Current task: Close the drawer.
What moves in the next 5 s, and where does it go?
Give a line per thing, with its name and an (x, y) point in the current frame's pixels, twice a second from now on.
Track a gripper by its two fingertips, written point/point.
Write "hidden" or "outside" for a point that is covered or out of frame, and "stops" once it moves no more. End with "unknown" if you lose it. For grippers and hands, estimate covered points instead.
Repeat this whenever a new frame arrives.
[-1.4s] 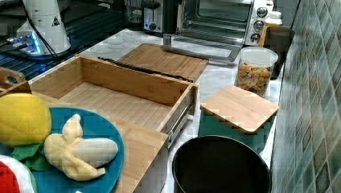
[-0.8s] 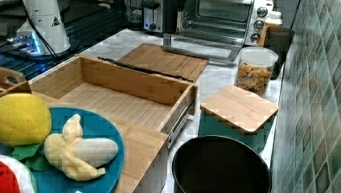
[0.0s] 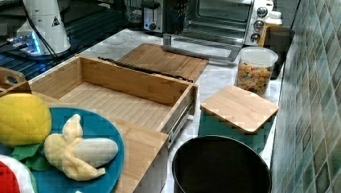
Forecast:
wooden drawer with black handle: (117, 98) (117, 98) (117, 98) (117, 98) (102, 113) (84, 132) (72, 143) stops
black robot gripper: (176, 33)/(178, 32) (168, 46)/(171, 44) (161, 58)/(164, 57) (154, 71)/(157, 69) (139, 87)/(142, 86) (121, 105)/(125, 104) (111, 116)/(115, 114) stops

